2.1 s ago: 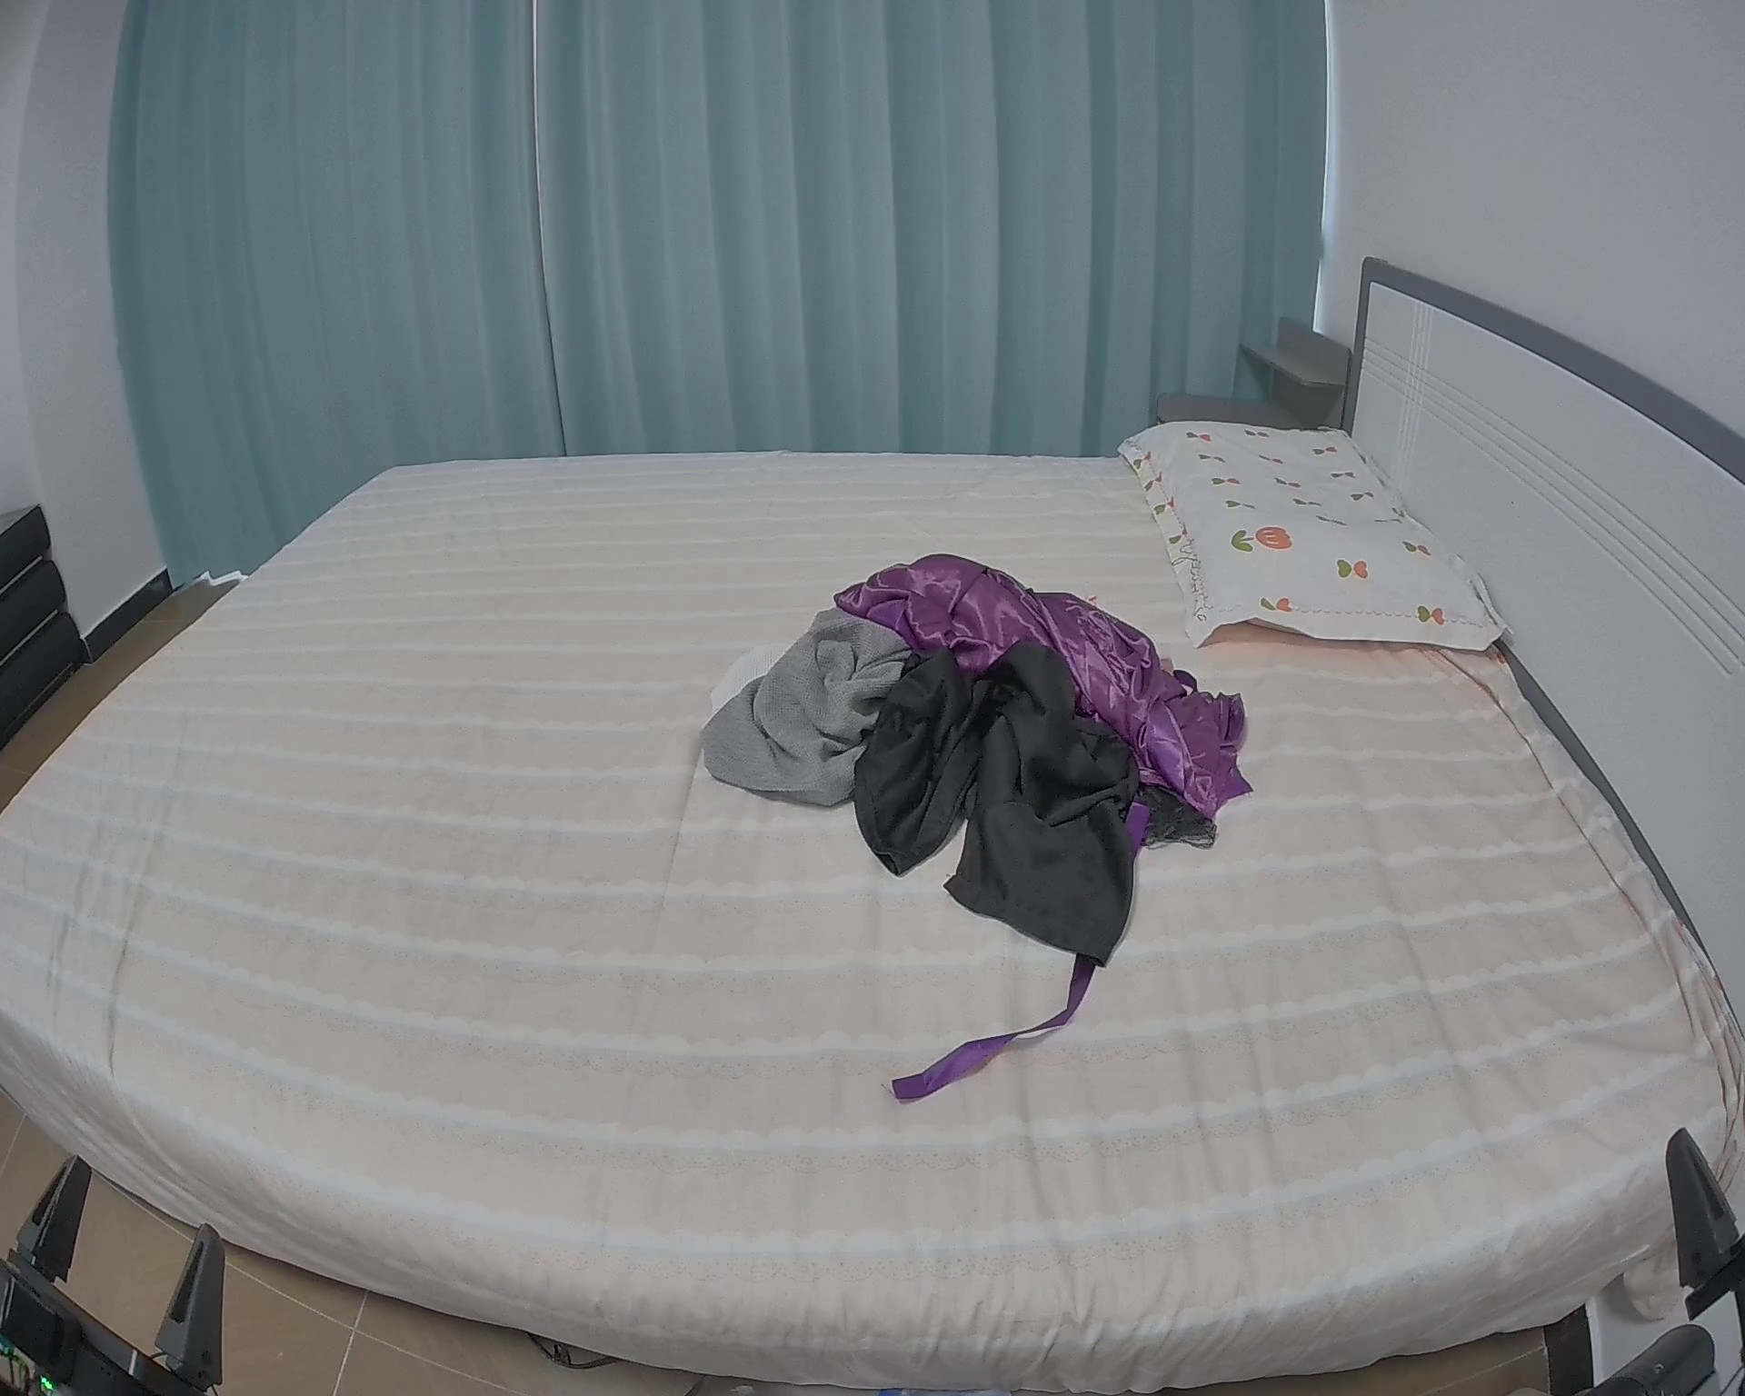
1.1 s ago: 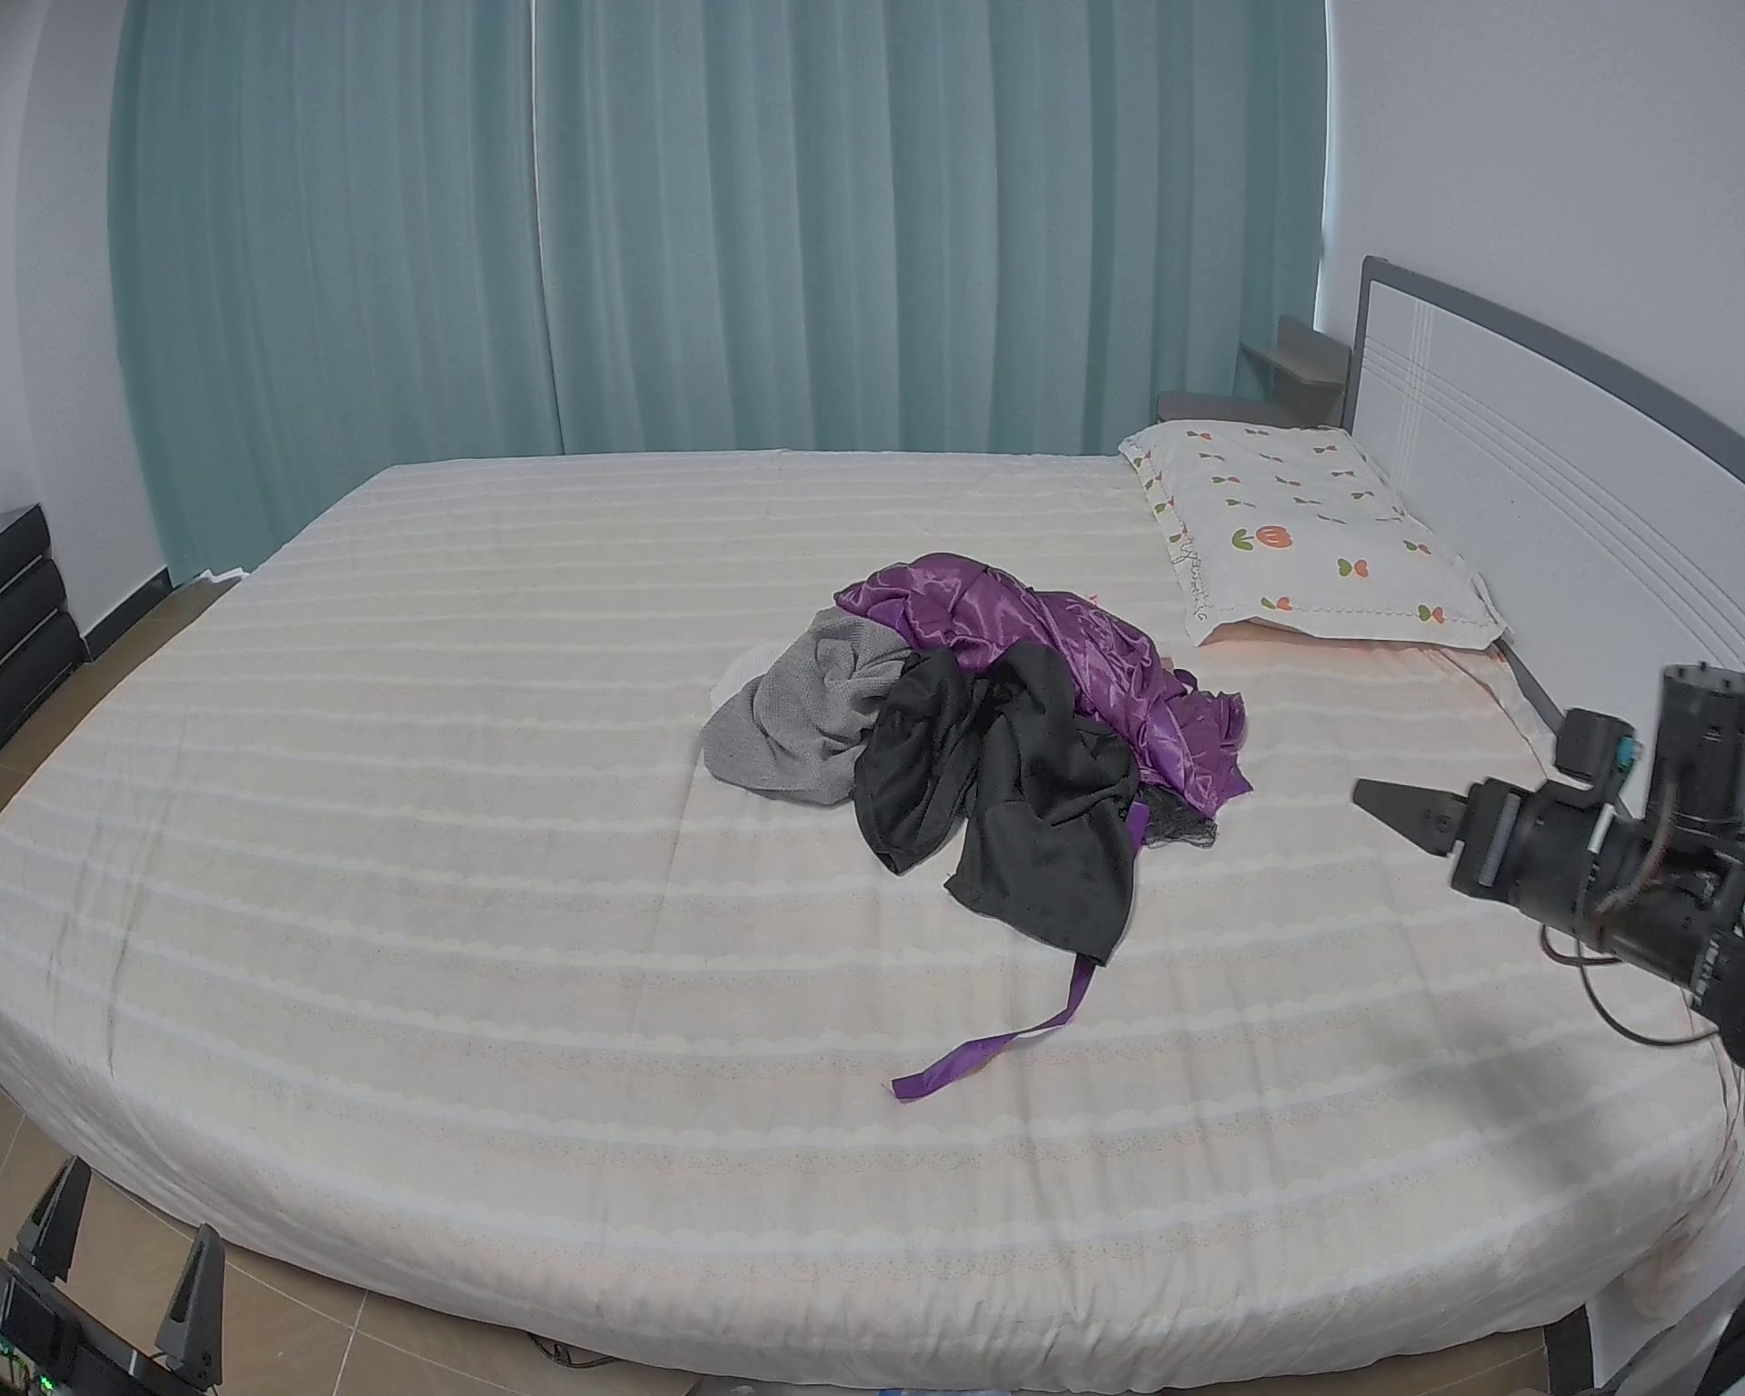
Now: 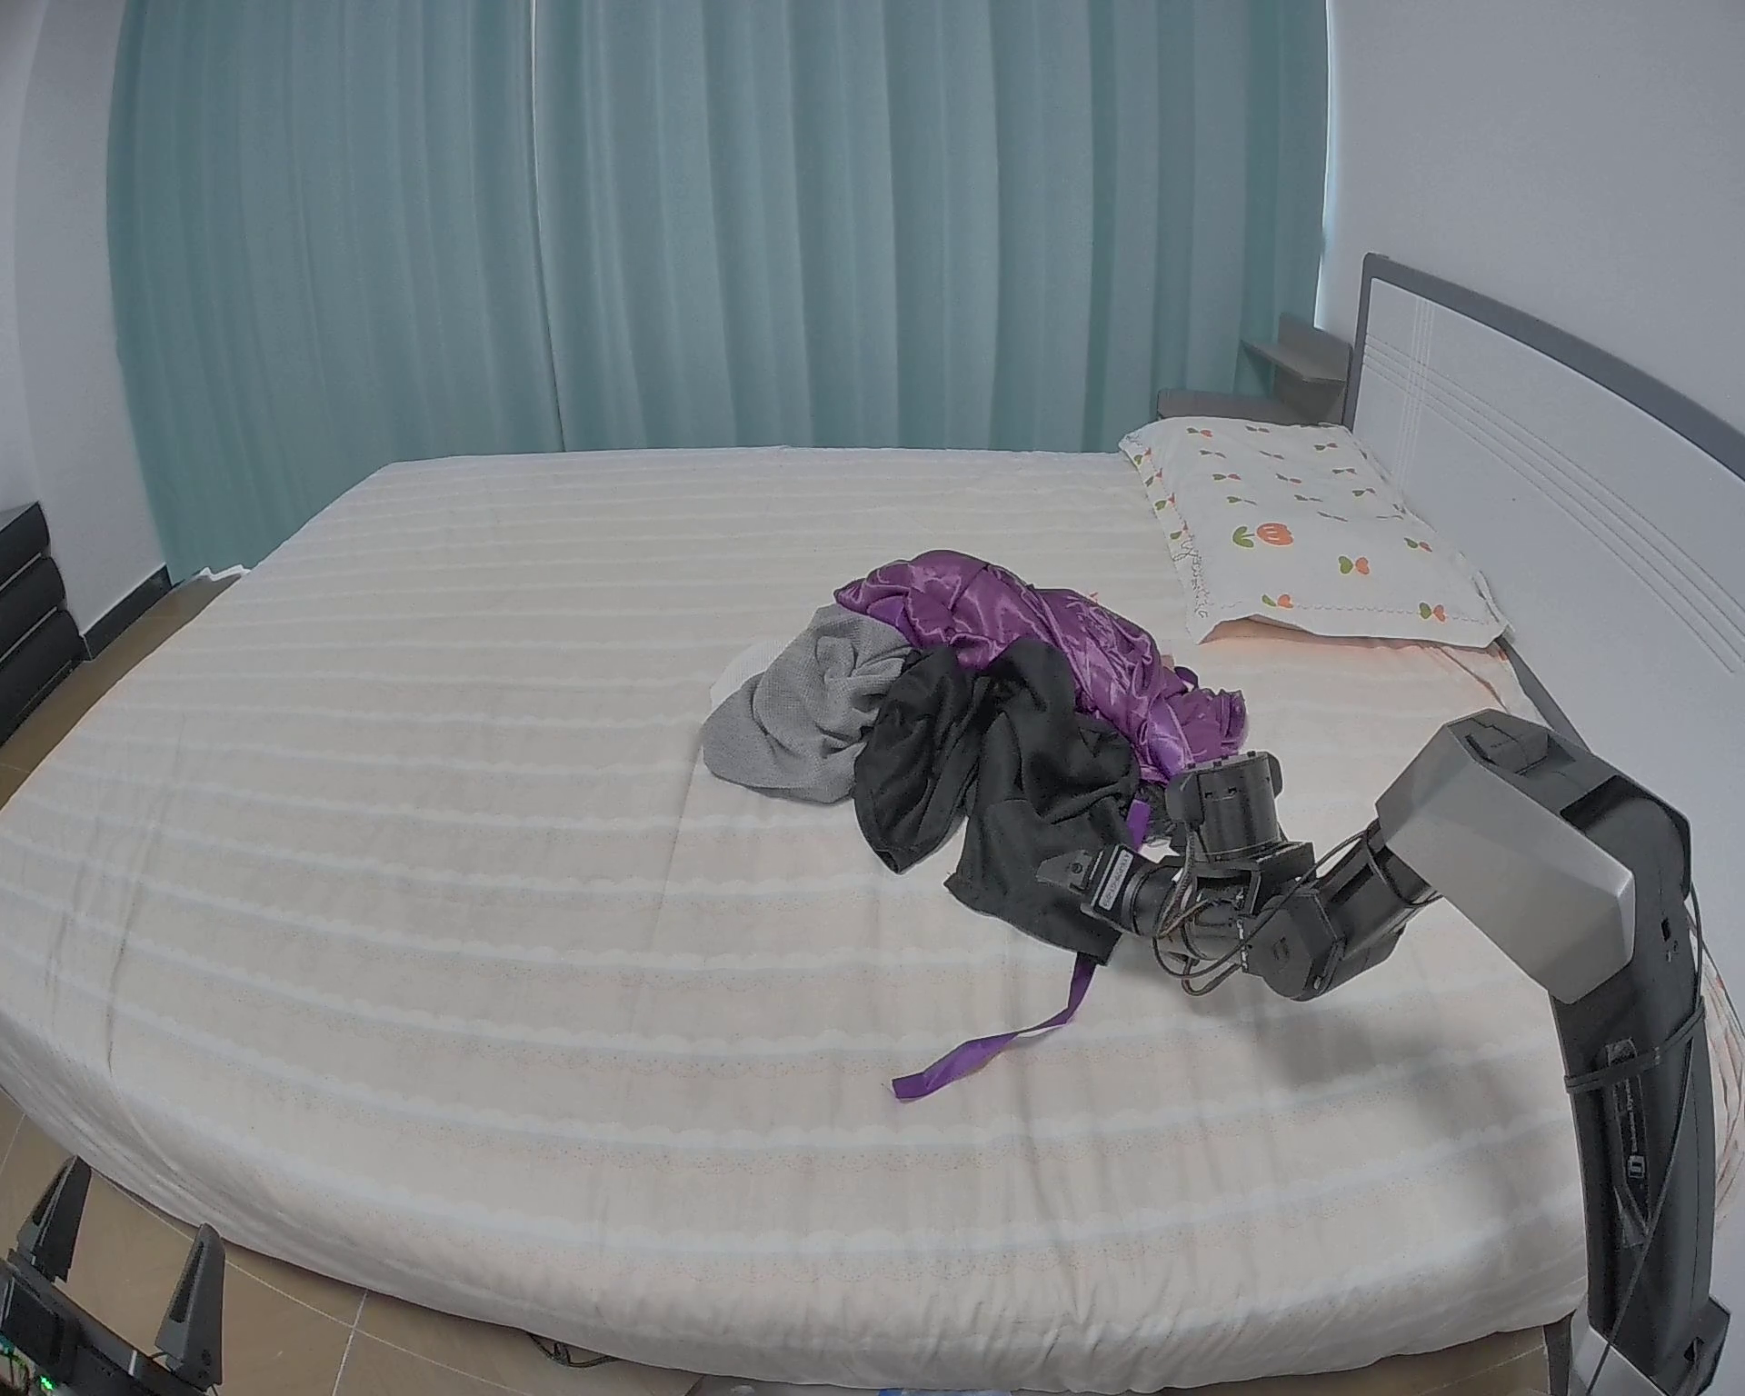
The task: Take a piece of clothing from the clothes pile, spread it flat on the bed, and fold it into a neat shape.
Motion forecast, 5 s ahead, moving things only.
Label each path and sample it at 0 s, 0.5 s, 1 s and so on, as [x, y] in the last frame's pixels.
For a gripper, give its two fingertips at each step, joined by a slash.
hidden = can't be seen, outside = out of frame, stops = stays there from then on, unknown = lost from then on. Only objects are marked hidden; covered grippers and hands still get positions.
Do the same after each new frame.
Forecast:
black shirt: [1009, 793] [1009, 793] [1011, 790] [1017, 781] [1025, 790] [1034, 827] [1052, 856] [1080, 870] [1099, 875] stops
robot's left gripper: [84, 1162]/[207, 1228] [84, 1162]/[207, 1228] [84, 1162]/[207, 1228] [84, 1162]/[207, 1228] [84, 1162]/[207, 1228] [84, 1162]/[207, 1228] [84, 1162]/[207, 1228] [84, 1162]/[207, 1228] [82, 1160]/[206, 1228] [74, 1151]/[200, 1222] [4, 995]/[99, 1047]
robot's right gripper: [1049, 873]/[1136, 922] [1088, 898]/[1112, 911] [1102, 905]/[1107, 908] [1114, 891]/[1119, 895] [1144, 857]/[1148, 861] [1137, 872]/[1143, 876] [1206, 831]/[1211, 835] [1273, 829]/[1276, 833] [1333, 827]/[1336, 831] [1346, 824]/[1348, 829] [1351, 816]/[1353, 821]

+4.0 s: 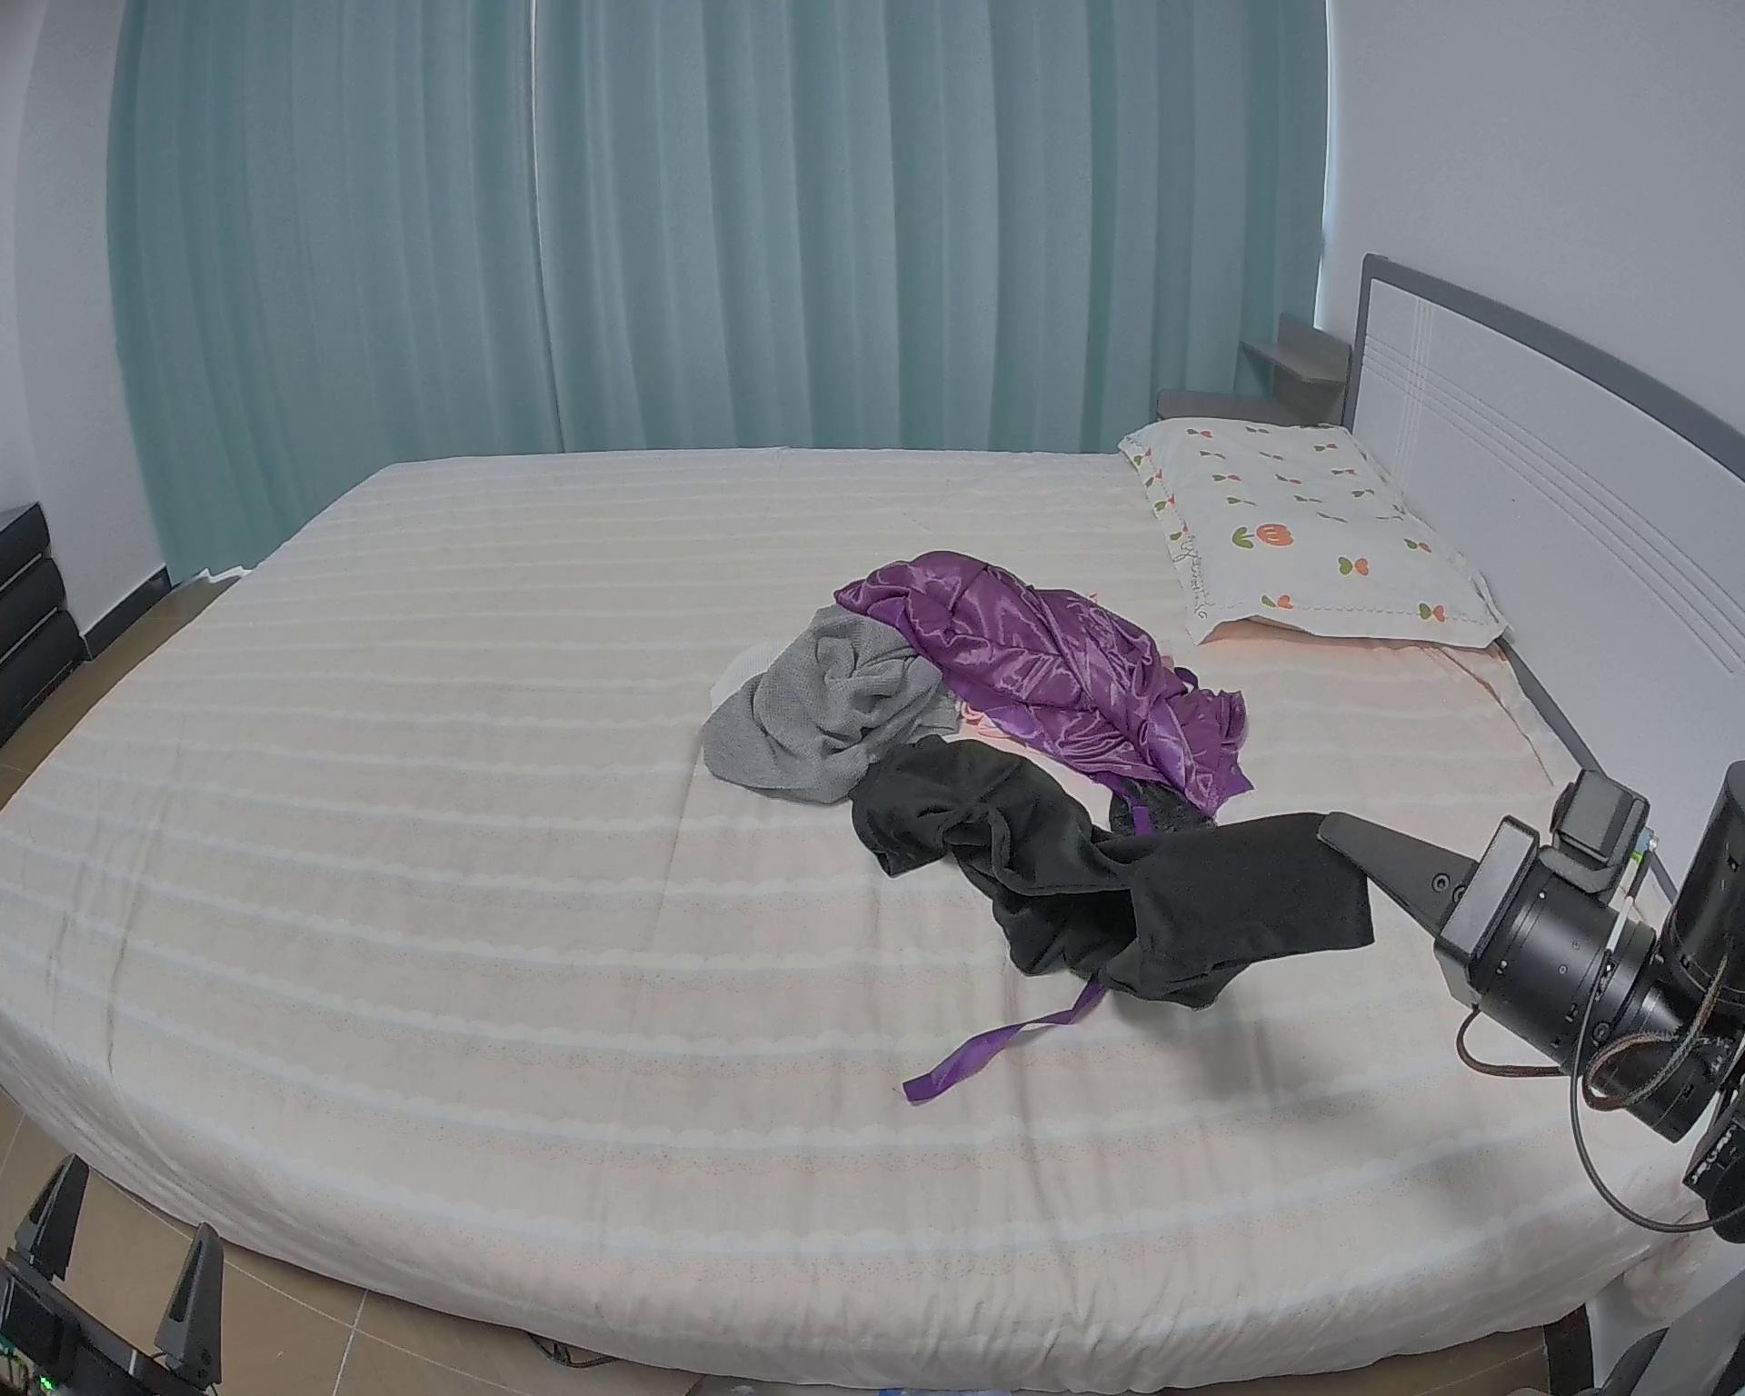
black shirt: [1099, 875] [1102, 874] [1105, 873] [1107, 872] [1108, 870] [1109, 868] [1111, 866] [1115, 862] [1133, 840] [1137, 826] [1140, 823]
robot's left gripper: [82, 1160]/[206, 1228] [74, 1151]/[200, 1222] [4, 995]/[99, 1047] [193, 962]/[315, 1005] [402, 945]/[537, 983] [555, 928]/[689, 953] [681, 915]/[815, 944] [771, 932]/[904, 969] [801, 895]/[931, 926] [824, 890]/[949, 920] [858, 856]/[977, 880]
robot's right gripper: [1333, 827]/[1336, 831] [1346, 824]/[1348, 829] [1351, 816]/[1353, 821] [1360, 800]/[1362, 805] [1356, 792]/[1358, 796] [1349, 771]/[1352, 776] [1336, 780]/[1340, 784] [1335, 760]/[1338, 765] [1361, 623]/[1362, 629] [1332, 555]/[1333, 562] [1343, 535]/[1344, 542]

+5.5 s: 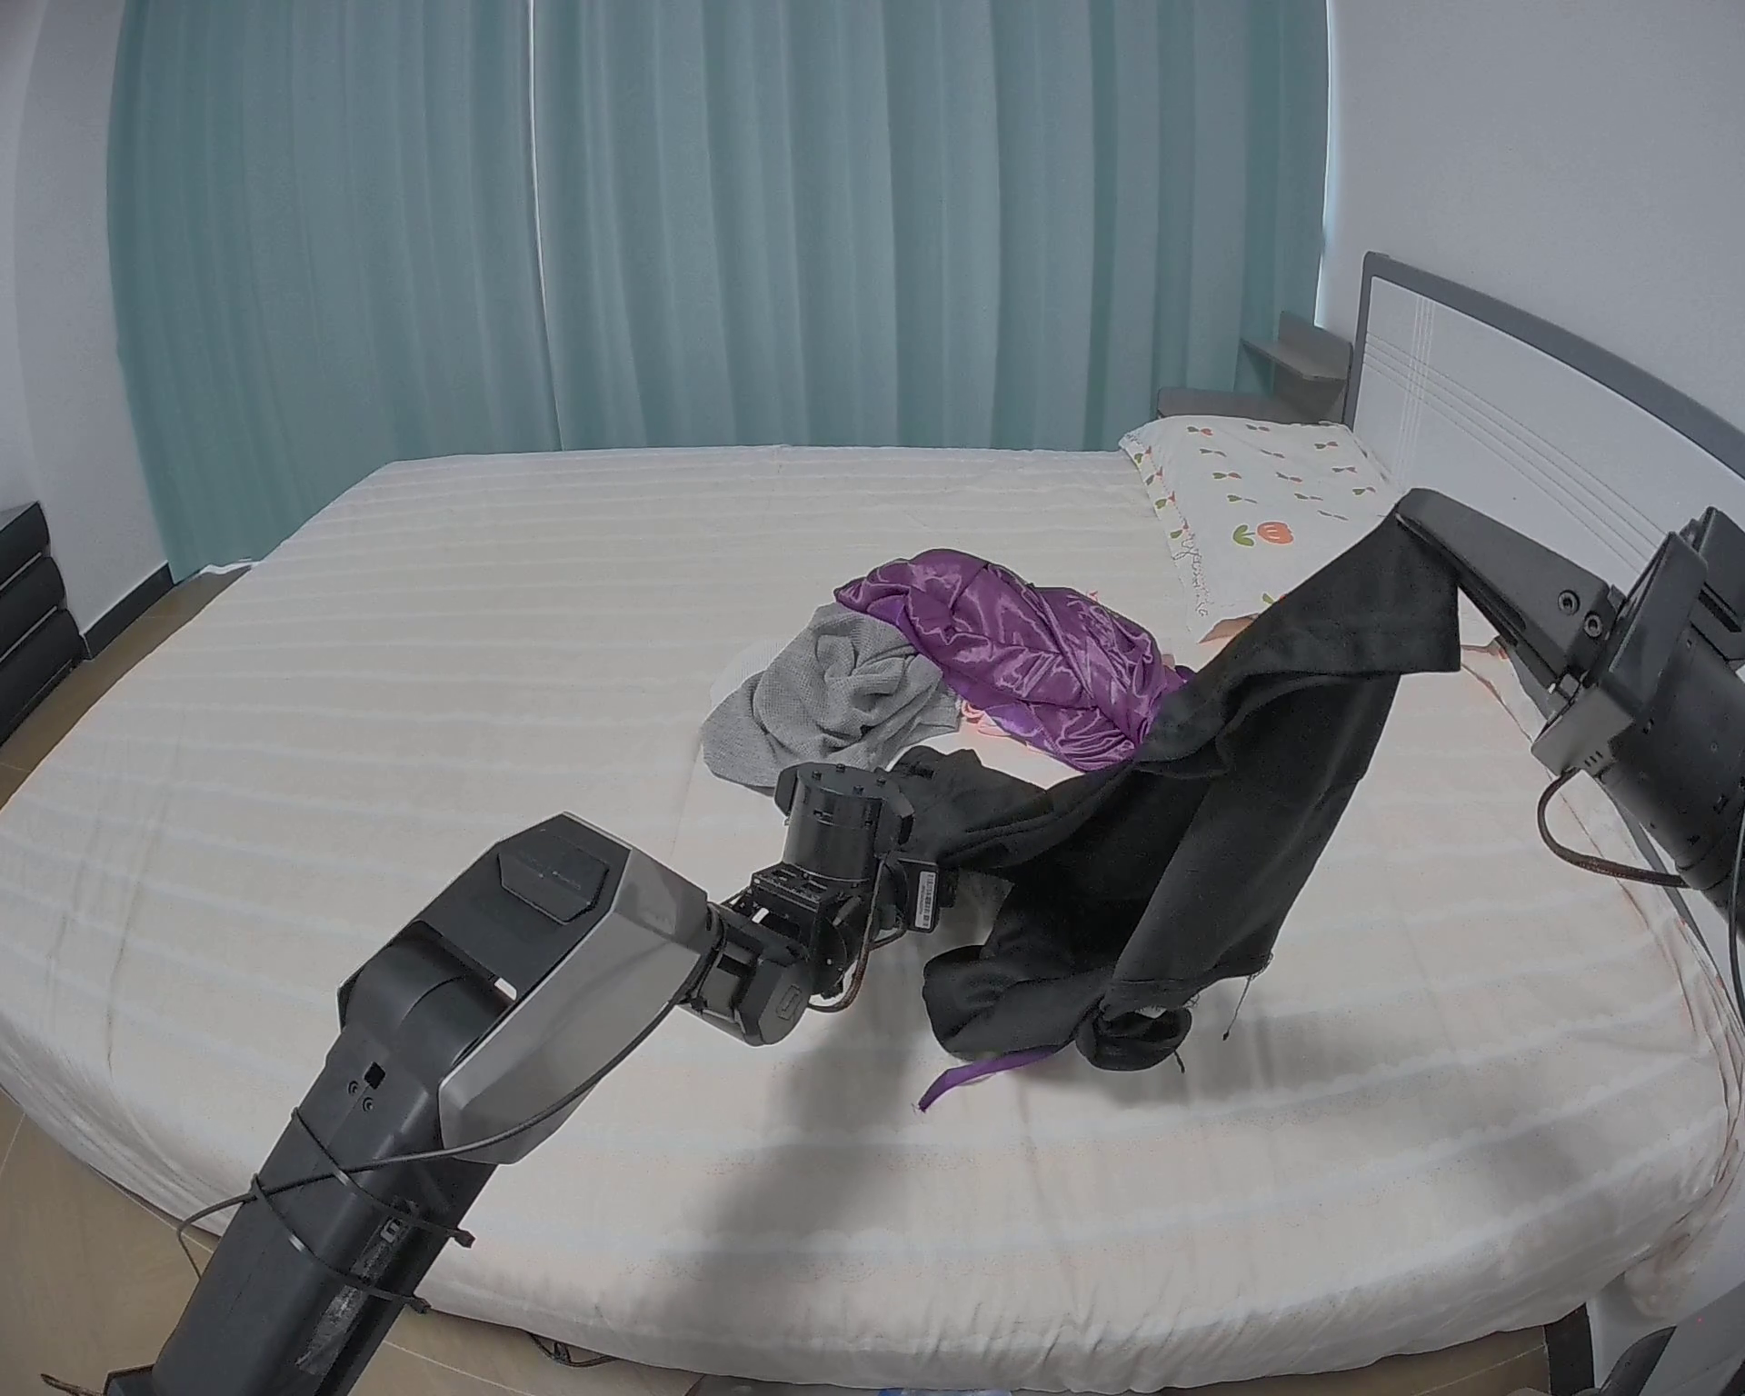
black shirt: [1161, 826] [1129, 850] [1097, 873] [1054, 908] [1008, 946] [963, 984] [969, 971] [971, 959] [966, 951] stops
robot's left gripper: [836, 839]/[944, 854] [839, 855]/[847, 855] [723, 744]/[732, 742] [619, 727]/[628, 722] [622, 882]/[631, 878] [629, 931]/[637, 927] stops
robot's right gripper: [1413, 507]/[1413, 514] [1396, 577]/[1398, 583] [1346, 581]/[1349, 586] [1326, 660]/[1330, 665] [1278, 855]/[1282, 858] [1289, 877]/[1293, 882] [1302, 879]/[1306, 883] stops

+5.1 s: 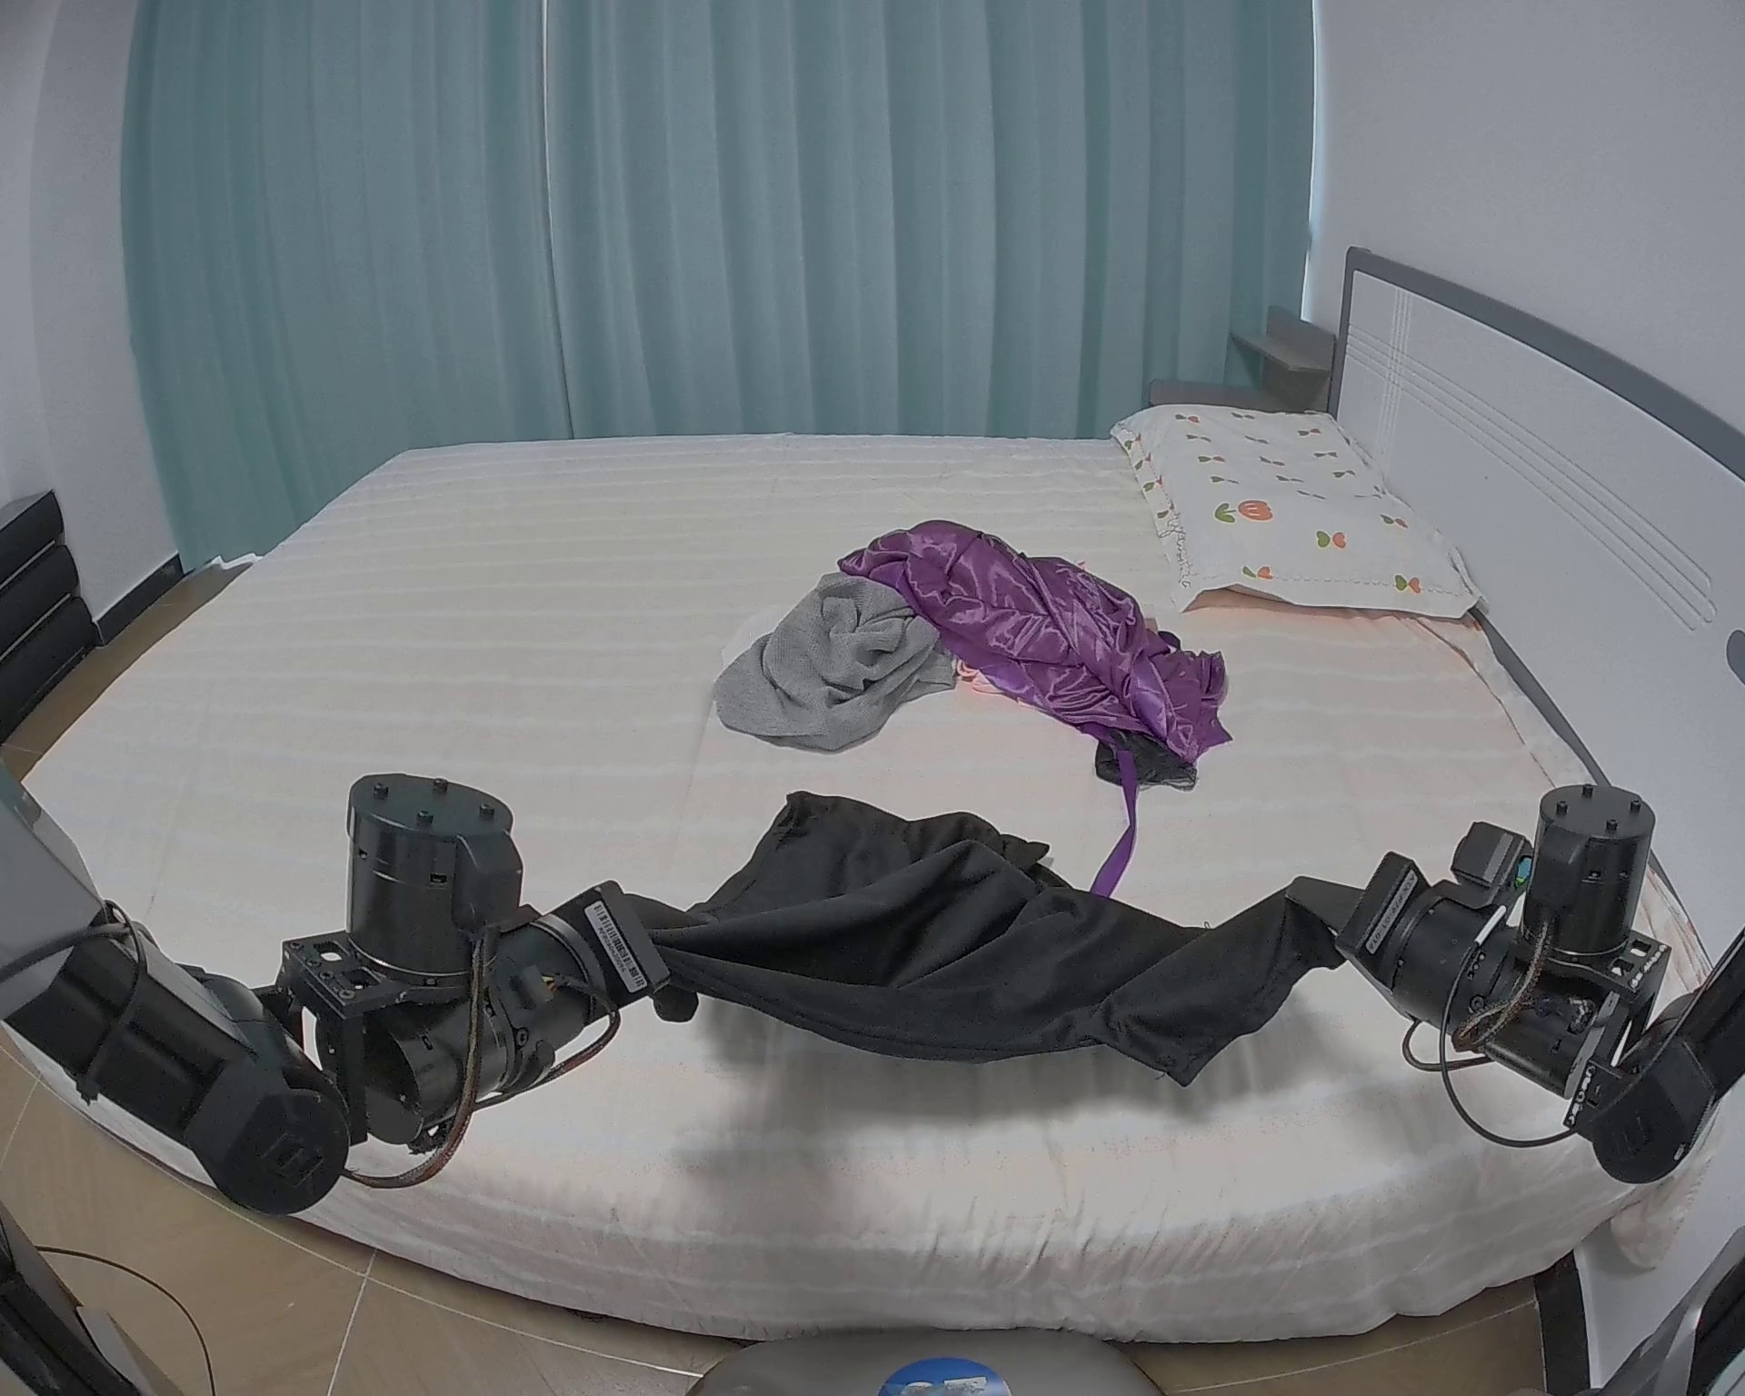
black shirt: [965, 943] [968, 943] [1000, 962] [1032, 980] [1051, 991] [1060, 998] [1064, 1004] [1068, 1010] [1073, 1017] [1075, 993] [1076, 932]
robot's left gripper: [635, 928]/[643, 924] [629, 927]/[637, 922] [629, 925]/[637, 921] [630, 926]/[638, 921] [630, 927]/[638, 922] [630, 926]/[639, 922] [629, 925]/[637, 921] [629, 925]/[638, 921] [629, 933]/[638, 929] [627, 925]/[636, 921] [584, 879]/[592, 874]
robot's right gripper: [1297, 890]/[1301, 894] [1296, 891]/[1300, 895] [1297, 889]/[1301, 893] [1297, 889]/[1301, 893] [1298, 887]/[1302, 891] [1303, 871]/[1307, 875] [1305, 863]/[1308, 867] [1306, 862]/[1310, 866] [1314, 865]/[1318, 869] [1334, 862]/[1338, 866] [1407, 817]/[1410, 821]

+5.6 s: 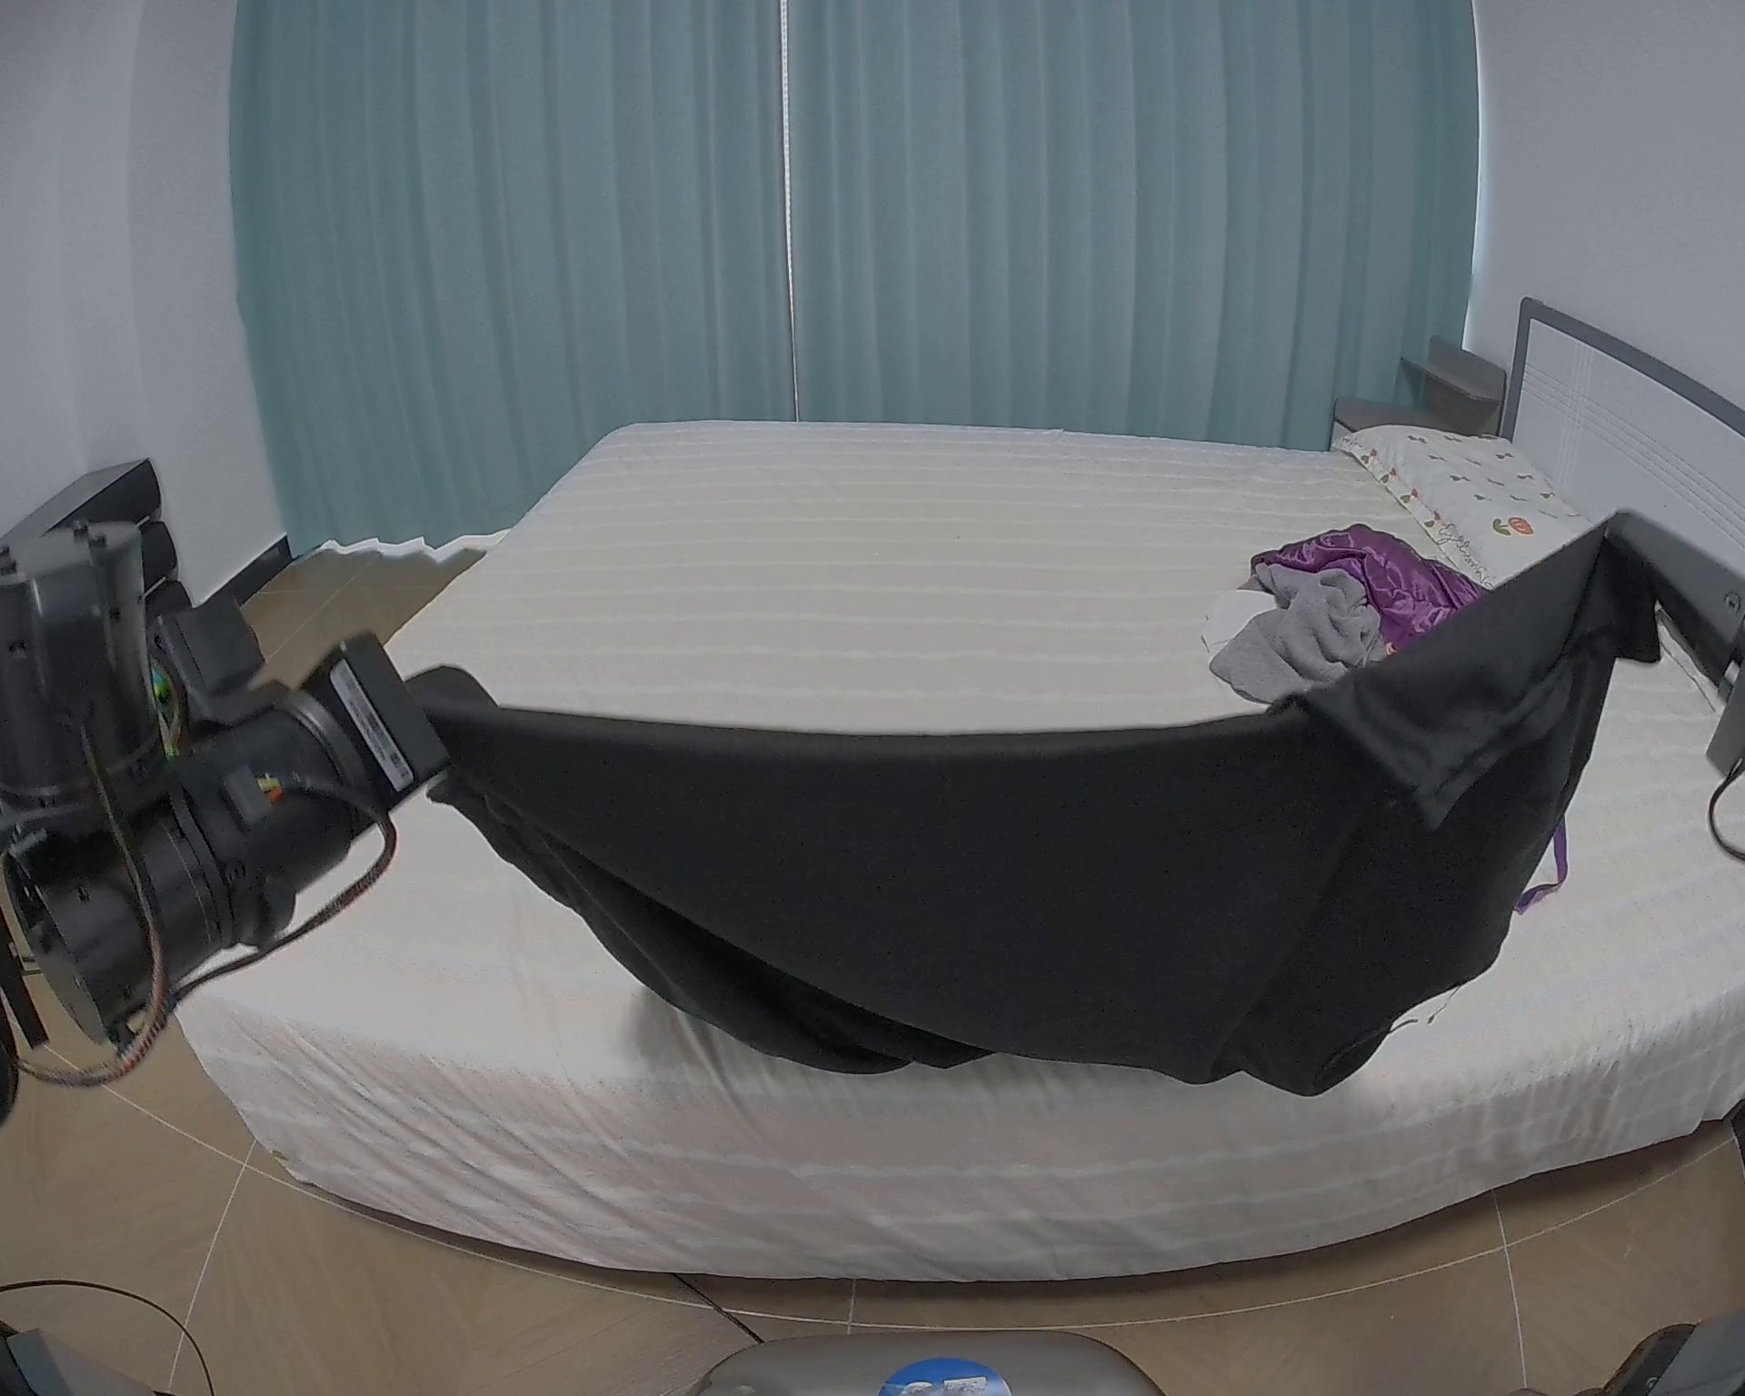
black shirt: [1077, 859] [1026, 822] [1006, 852] [990, 934] [967, 987] [964, 1002] [959, 1024] [956, 1044] stops
robot's left gripper: [455, 695]/[464, 688] [552, 511]/[562, 502] [641, 572]/[650, 566] [681, 643]/[689, 638] [688, 678]/[695, 673] [691, 718]/[698, 712] [697, 767]/[709, 757] [648, 838]/[733, 760] [618, 894]/[704, 823] [576, 910]/[665, 831] [540, 1017]/[629, 934]
robot's right gripper: [1617, 523]/[1617, 531] [1508, 385]/[1511, 393] [1388, 425]/[1392, 431] [1333, 503]/[1337, 508] [1302, 566]/[1306, 571] [1295, 602]/[1299, 606] [1254, 666]/[1282, 694] [1232, 690]/[1301, 760] [1248, 793]/[1313, 859] [1269, 851]/[1328, 923] [1301, 927]/[1358, 998]

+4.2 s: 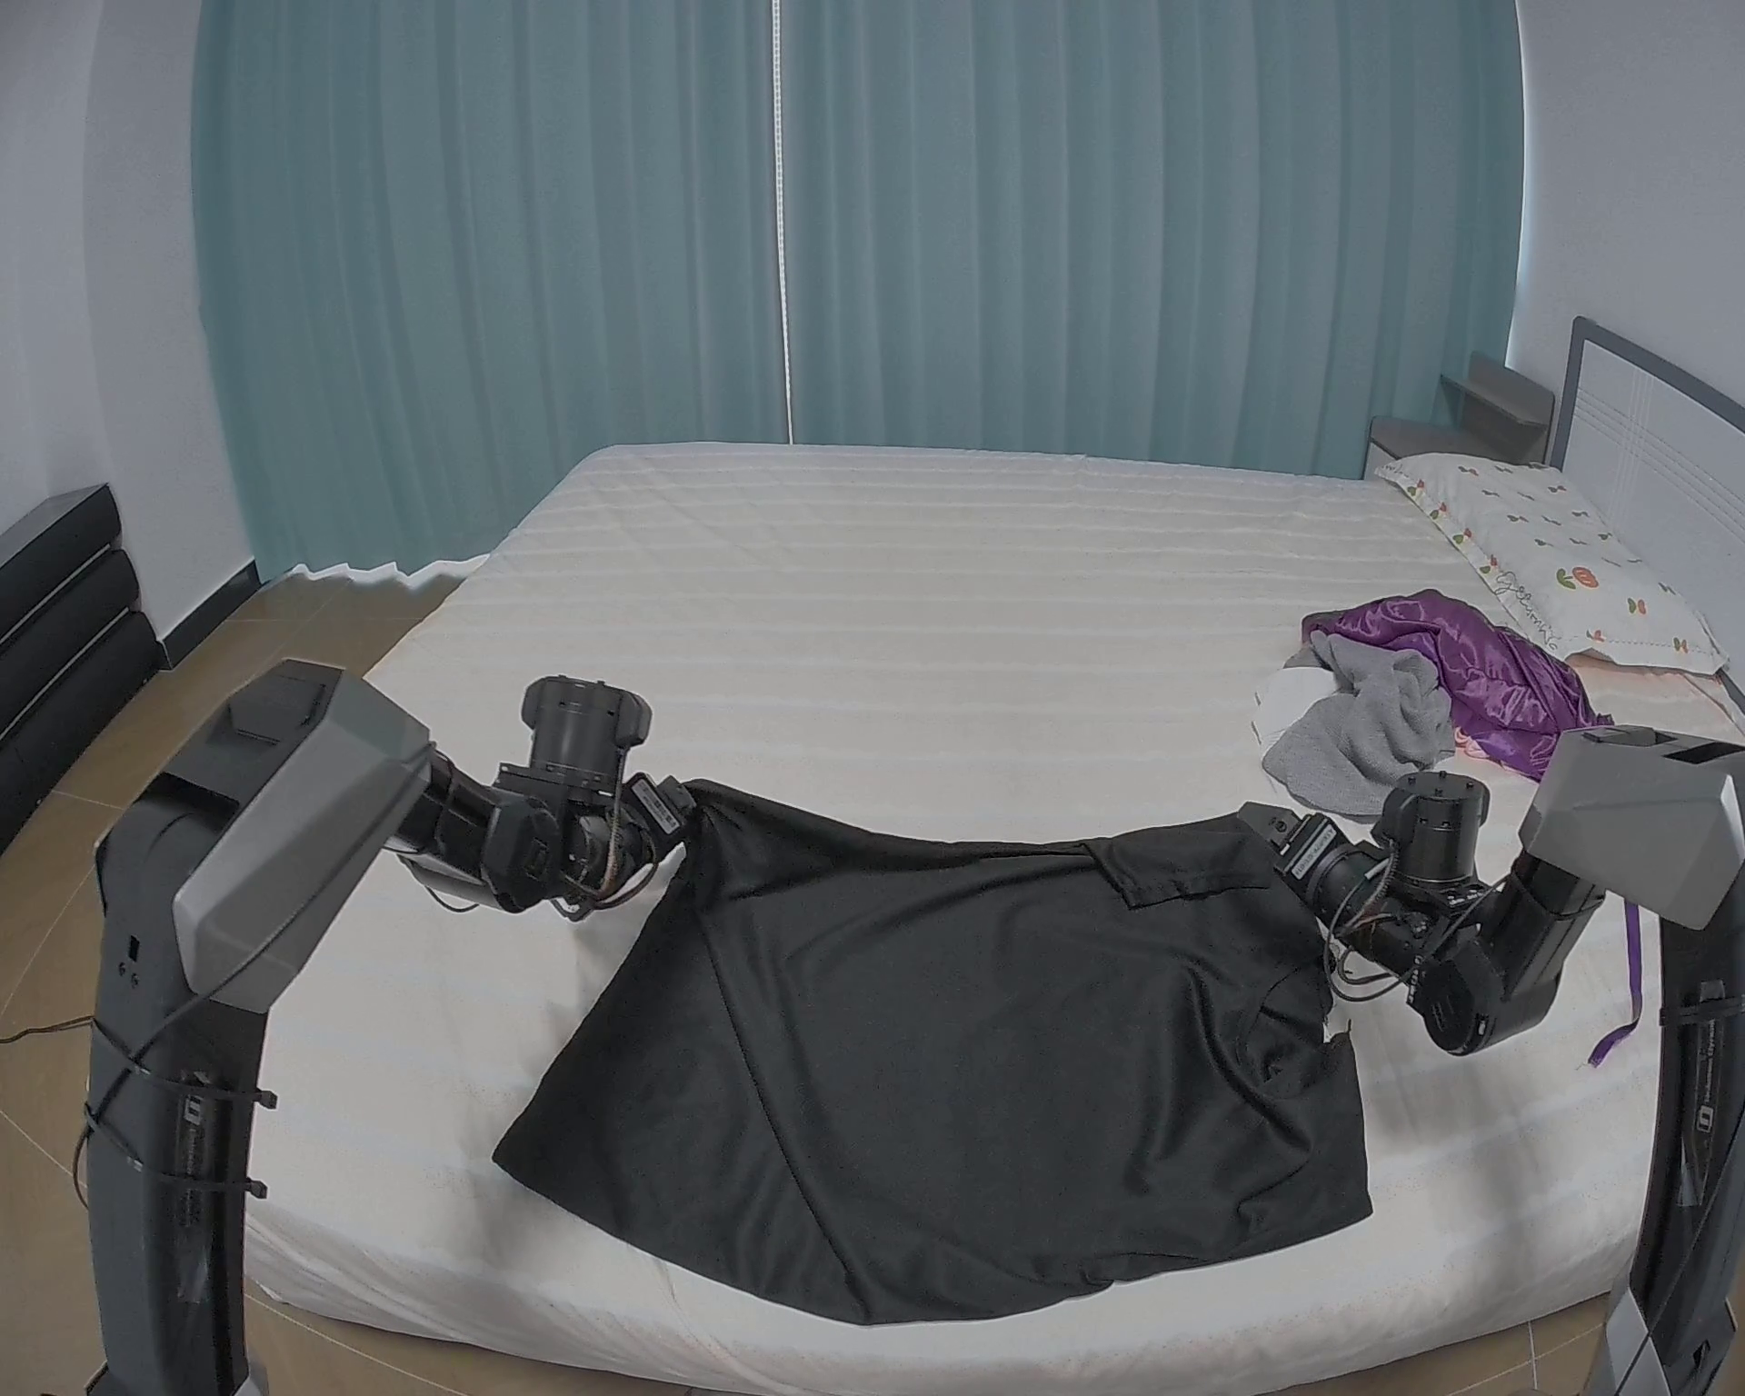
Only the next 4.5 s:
black shirt: [952, 1050] [952, 1050] [952, 1050] [950, 1019] [930, 1010] [898, 1015] [872, 1020] stops
robot's left gripper: [600, 882]/[687, 807] [563, 956]/[654, 877] [521, 1049]/[607, 959] [523, 1091]/[603, 993] [529, 1087]/[607, 986] [479, 1067]/[567, 975] [440, 1097]/[526, 1013] [419, 1114]/[499, 1031] [455, 1104]/[461, 1099] [427, 1165]/[432, 1161]
robot's right gripper: [1251, 814]/[1313, 883] [1286, 873]/[1343, 944] [1310, 962]/[1367, 1034] [1319, 991]/[1376, 1063] [1313, 997]/[1371, 1068] [1312, 1000]/[1371, 1070] [1304, 1013]/[1364, 1082] [1293, 1028]/[1355, 1095] [1276, 1052]/[1341, 1115] [1240, 1075]/[1310, 1133]

